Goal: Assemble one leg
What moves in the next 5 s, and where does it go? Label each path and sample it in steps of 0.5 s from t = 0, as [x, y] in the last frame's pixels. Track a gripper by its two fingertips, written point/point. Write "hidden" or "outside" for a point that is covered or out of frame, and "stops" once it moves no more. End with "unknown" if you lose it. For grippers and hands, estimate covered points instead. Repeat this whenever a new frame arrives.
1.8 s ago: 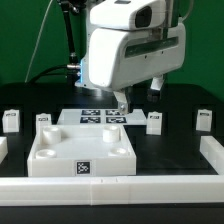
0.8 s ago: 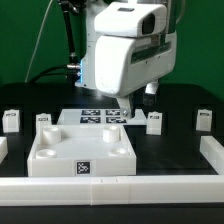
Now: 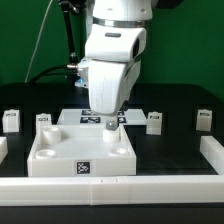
white square tabletop: [82, 149] [82, 149] [82, 149] [82, 149] [82, 149] [80, 151] [87, 152] [110, 153] [131, 154] [157, 159] [165, 161]
gripper: [114, 127]/[121, 111] [107, 130]/[104, 117] [101, 131]/[98, 119] [94, 136]/[92, 123] [92, 142]/[91, 133] [91, 138]/[91, 136] [91, 138]/[91, 136] [123, 137]/[123, 136] [138, 139]/[137, 138] [164, 143]/[164, 142] [167, 145]/[166, 144]

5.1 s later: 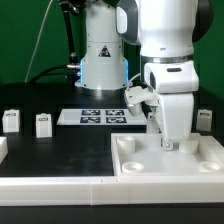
gripper: [167, 147]/[165, 143] [170, 152]/[162, 138] [172, 141]/[166, 128] [176, 124]/[174, 113] [163, 120]/[182, 112] [166, 116]/[198, 112] [174, 113]/[208, 113] [186, 111]/[219, 111] [184, 109]/[216, 111] [184, 107]/[216, 110] [187, 110]/[218, 113]

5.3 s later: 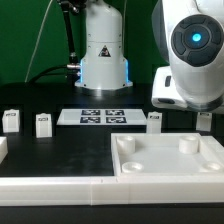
white table leg: [204, 120] [204, 120] [203, 120] [202, 120] [196, 98] [198, 92] [198, 85] [195, 77] [195, 81] [192, 79] [198, 84]
gripper: [190, 113]/[221, 115] [190, 115]/[219, 118] [197, 116]/[212, 118] [198, 116]/[211, 118] [192, 94]/[206, 95] [195, 89]/[209, 90] [186, 84]/[201, 84] [187, 77]/[202, 76] [186, 81]/[202, 80] [183, 80]/[199, 79] [185, 87]/[201, 86]

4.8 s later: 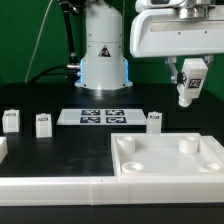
white table leg: [192, 81] [208, 89] [218, 104] [219, 114] [221, 125] [219, 130] [216, 135] [215, 141] [214, 143] stops
gripper: [183, 81]/[199, 80] [196, 91]/[213, 89] [206, 105]/[222, 103] [206, 109]/[222, 107] [210, 126]/outside [208, 131]/outside [205, 136]/[222, 133] [204, 141]/[222, 138] [203, 145]/[222, 142] [200, 145]/outside [191, 146]/outside

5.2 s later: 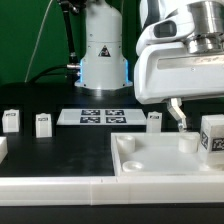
gripper: [192, 133]/outside [192, 129]/outside [188, 132]/outside [196, 133]/outside [203, 132]/[222, 130] [204, 130]/outside [208, 129]/outside [210, 128]/[221, 136] [199, 126]/outside [189, 131]/outside [193, 135]/outside

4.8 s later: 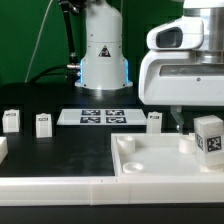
white table leg: [209, 144] [210, 144] [214, 144] stops
gripper: [191, 133]/outside [198, 135]/outside [206, 134]/outside [205, 133]/outside [208, 132]/[222, 138] [208, 131]/[222, 139] [197, 129]/outside [194, 132]/outside [192, 136]/outside [201, 136]/outside [205, 134]/outside

